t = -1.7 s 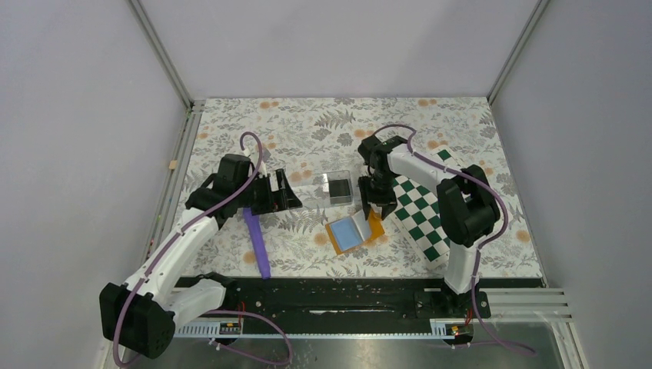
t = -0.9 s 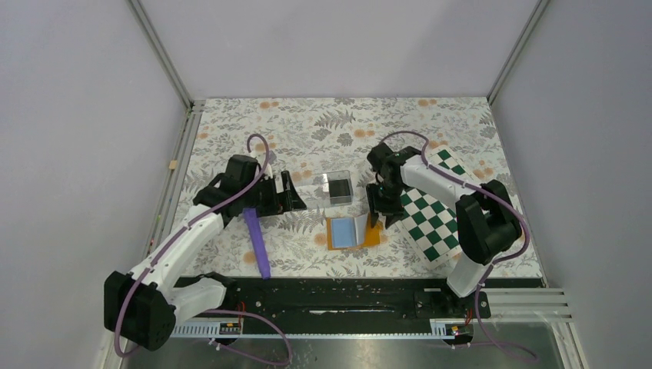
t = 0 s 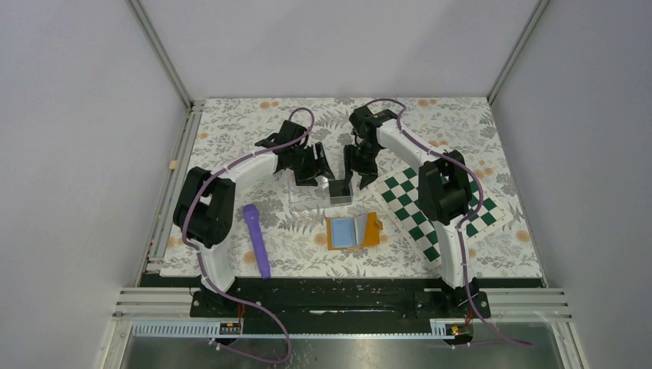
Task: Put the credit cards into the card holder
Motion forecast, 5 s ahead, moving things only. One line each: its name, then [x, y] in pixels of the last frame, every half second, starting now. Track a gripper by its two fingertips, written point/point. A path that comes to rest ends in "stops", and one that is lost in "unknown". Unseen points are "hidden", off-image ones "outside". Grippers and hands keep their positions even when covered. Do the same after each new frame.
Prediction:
robot's left gripper: [317, 183]/[333, 177] [309, 176]/[331, 166] [316, 191]/[332, 183] [318, 190]/[333, 182] [310, 178]/[329, 169] [313, 193]/[330, 185] [319, 192]/[332, 185] [325, 193]/[334, 188] [335, 191]/[341, 188] stops
robot's right gripper: [346, 186]/[360, 188] [345, 186]/[357, 188] [345, 196]/[354, 197] [344, 182]/[358, 183] [338, 181]/[338, 181] [347, 187]/[347, 187] [347, 194]/[347, 194] stops

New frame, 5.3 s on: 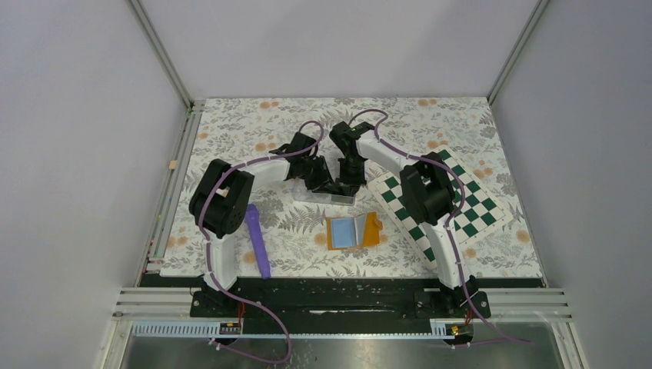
robot's left gripper: [334, 191]/[338, 190] [334, 193]/[339, 191] [334, 193]/[342, 191] [332, 195]/[343, 194] [336, 196]/[342, 195] [333, 196]/[343, 194] [333, 196]/[334, 196] [335, 193]/[337, 193] [339, 197]/[340, 197] [340, 197]/[341, 197] [346, 198]/[348, 198]

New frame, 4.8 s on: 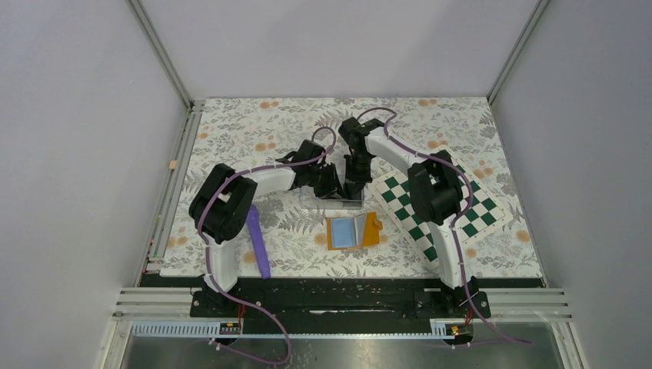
robot's right gripper: [352, 196]/[352, 196] [356, 181]/[356, 181] [362, 181]/[363, 181] [366, 181]/[373, 182] [367, 187]/[367, 187] stops

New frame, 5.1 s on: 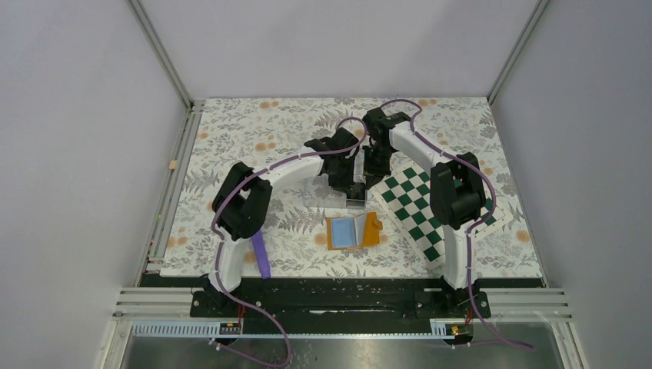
robot's left gripper: [349, 191]/[352, 191] [348, 194]/[349, 194] [348, 194]/[349, 194] [351, 189]/[351, 189] [351, 189]/[353, 189] [358, 187]/[362, 187] [349, 190]/[364, 189] [347, 185]/[359, 184] [337, 189]/[350, 188] [336, 186]/[346, 184] [337, 194]/[344, 192]

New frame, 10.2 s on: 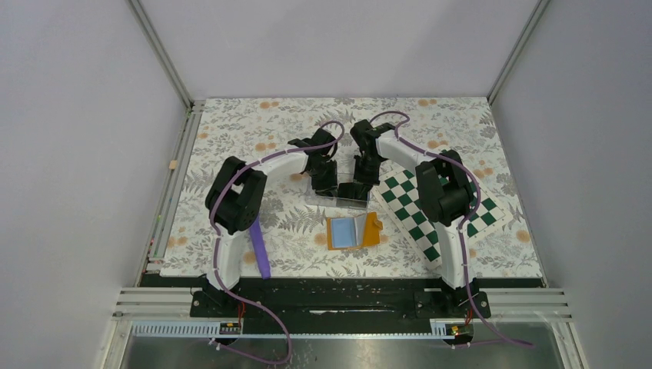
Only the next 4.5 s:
robot's left gripper: [333, 198]/[338, 197] [337, 198]/[337, 198] [338, 198]/[339, 198] [348, 197]/[350, 196] [350, 196]/[354, 196] [351, 194]/[354, 194] [353, 193]/[355, 193] [350, 192]/[353, 192] [355, 192]/[355, 192] [356, 190]/[357, 190]
robot's right gripper: [358, 196]/[358, 196] [355, 196]/[356, 197] [352, 196]/[353, 197] [354, 187]/[362, 190] [357, 184]/[366, 187] [361, 186]/[368, 188] [364, 183]/[372, 185] [371, 180]/[380, 182] [374, 188]/[374, 188] [374, 188]/[374, 188]

